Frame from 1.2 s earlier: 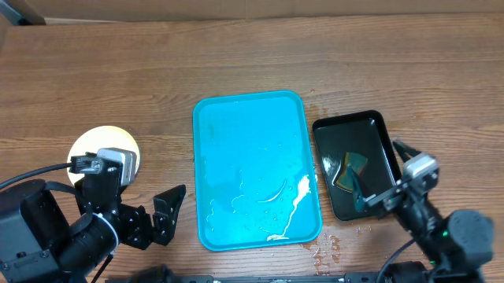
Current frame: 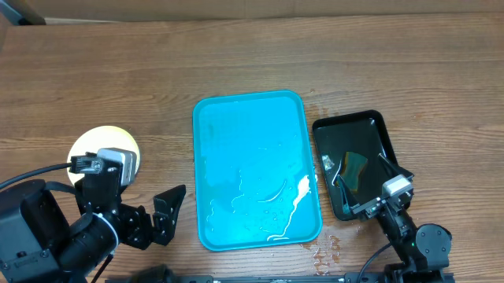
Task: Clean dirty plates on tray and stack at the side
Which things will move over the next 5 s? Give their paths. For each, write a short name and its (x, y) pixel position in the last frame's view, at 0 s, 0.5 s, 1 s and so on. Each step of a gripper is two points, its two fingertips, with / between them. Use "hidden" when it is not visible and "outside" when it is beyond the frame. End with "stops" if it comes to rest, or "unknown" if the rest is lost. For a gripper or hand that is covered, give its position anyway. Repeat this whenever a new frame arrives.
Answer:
robot's left gripper: (134, 175)/(183, 188) (140, 176)/(189, 192) (141, 152)/(189, 165) (145, 160)/(192, 172) (159, 161)/(200, 170) stops

